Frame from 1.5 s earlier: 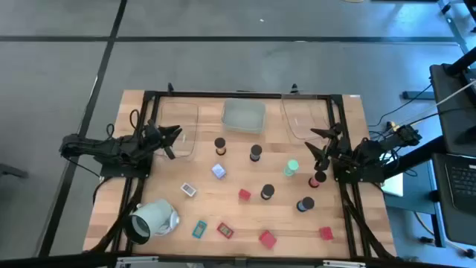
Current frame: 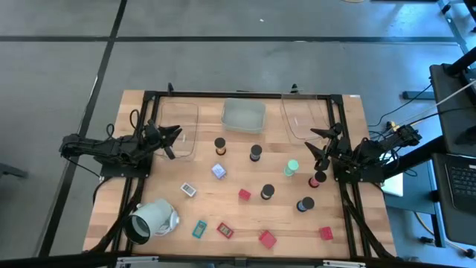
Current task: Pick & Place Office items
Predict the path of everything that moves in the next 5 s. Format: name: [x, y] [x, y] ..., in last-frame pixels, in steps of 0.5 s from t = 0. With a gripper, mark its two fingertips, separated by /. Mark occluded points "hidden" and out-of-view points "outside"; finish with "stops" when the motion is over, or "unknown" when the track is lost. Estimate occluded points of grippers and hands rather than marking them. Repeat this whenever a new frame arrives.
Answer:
robot's left gripper: [181, 127]/[182, 129] [181, 127]/[182, 129] [181, 127]/[182, 129] [178, 123]/[180, 125] [173, 117]/[176, 123] [178, 115]/[182, 122] [193, 116]/[198, 123] [199, 120]/[203, 127] stops
robot's right gripper: [305, 142]/[311, 129] [305, 144]/[310, 131] [305, 143]/[310, 131] [306, 143]/[310, 131] [308, 141]/[311, 129] [313, 129]/[319, 119] [302, 137]/[308, 127] [297, 161]/[304, 151] [309, 182]/[315, 170] [311, 177]/[322, 165] [315, 179]/[327, 169]

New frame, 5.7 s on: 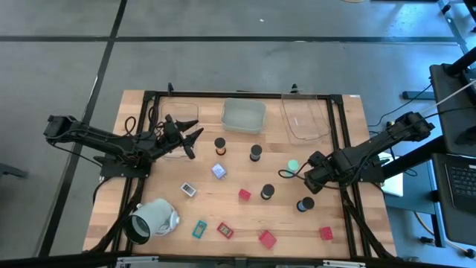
pink bottle with black cap: hidden hidden hidden [284, 127] [265, 117] hidden hidden hidden [252, 113] stops
robot's left gripper: [199, 121]/[204, 128] [199, 121]/[204, 128] [199, 122]/[204, 128] [199, 121]/[204, 128] [199, 122]/[204, 129] [199, 124]/[204, 131] [199, 124]/[204, 131] [199, 124]/[204, 131] [205, 130]/[209, 139] [222, 131]/[227, 144] [224, 136]/[227, 149]
robot's right gripper: [316, 181]/[327, 172] [318, 180]/[326, 174] [307, 164]/[314, 157] [287, 130]/[294, 122] [259, 112]/[265, 103] [256, 114]/[261, 106] [253, 113]/[258, 105] [252, 113]/[258, 103] [256, 107]/[263, 95] [266, 105]/[274, 93] [278, 108]/[287, 96]

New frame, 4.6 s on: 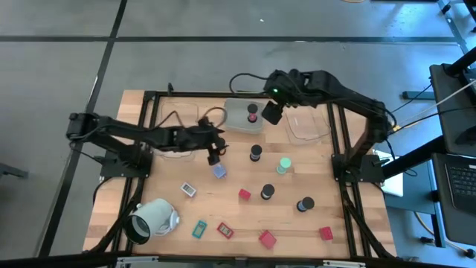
orange bottle with black cap: [220, 147] [220, 147] [220, 147] [221, 146] [227, 132] [232, 111] hidden hidden hidden [233, 112] [233, 112]
robot's left gripper: [225, 133]/[229, 146] [222, 135]/[226, 147] [221, 140]/[224, 151] [221, 140]/[224, 148] [224, 114]/[230, 122] [231, 103]/[236, 110] [230, 104]/[236, 111] [231, 105]/[236, 112] [232, 104]/[237, 111] [233, 100]/[240, 109] [247, 126]/[249, 138]
robot's right gripper: [270, 103]/[278, 91] [278, 110]/[288, 98] [281, 114]/[289, 102] [281, 113]/[290, 101] [284, 113]/[292, 100] [286, 108]/[295, 95] [290, 107]/[300, 96] [290, 121]/[299, 111] [279, 133]/[286, 122] [280, 134]/[287, 124] [278, 144]/[283, 133]

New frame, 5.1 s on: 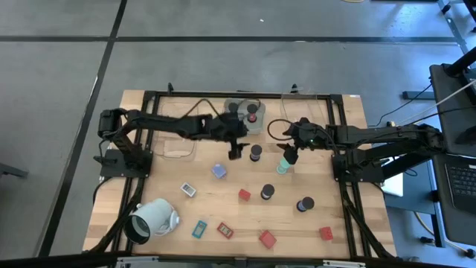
dark purple bottle with black cap: [255, 153] [255, 153] [255, 153] [255, 152] [255, 152] [255, 152] [251, 140] [241, 122] [234, 120] stops
robot's left gripper: [248, 132]/[250, 144] [258, 141]/[258, 155] [261, 144]/[261, 157] [259, 143]/[259, 155] [259, 145]/[258, 156] [259, 146]/[259, 155] [256, 132]/[258, 141] [240, 110]/[245, 118] [234, 113]/[240, 120] [231, 113]/[237, 120] [230, 114]/[236, 121]

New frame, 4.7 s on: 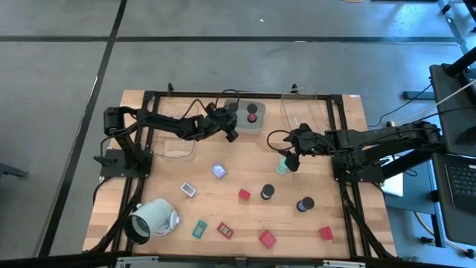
mint green bottle: [283, 165] [283, 165] [283, 165] [283, 165] [283, 165] [283, 165] [283, 165] [284, 165] [285, 165] [280, 155] [272, 138]
robot's right gripper: [278, 152]/[284, 141] [278, 152]/[284, 141] [278, 152]/[284, 141] [278, 152]/[284, 141] [282, 159]/[287, 149] [284, 170]/[286, 157] [284, 167]/[286, 155] [282, 169]/[285, 153] [281, 172]/[285, 156] [282, 168]/[284, 159] [269, 155]/[273, 145]

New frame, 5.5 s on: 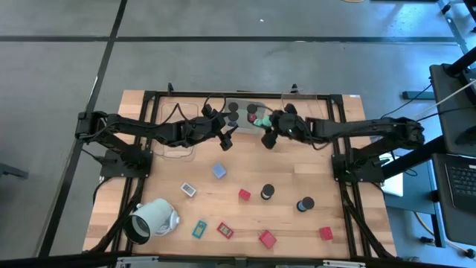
mint green bottle: [263, 121] [255, 120] [247, 120] stops
robot's right gripper: [261, 124]/[267, 117] [253, 122]/[258, 116] [243, 122]/[248, 115] [244, 123]/[249, 116] [244, 123]/[249, 116] [240, 122]/[247, 113] [247, 115]/[255, 105] [260, 113]/[270, 105] [255, 111]/[265, 103] [251, 110]/[260, 102] [265, 114]/[274, 105]

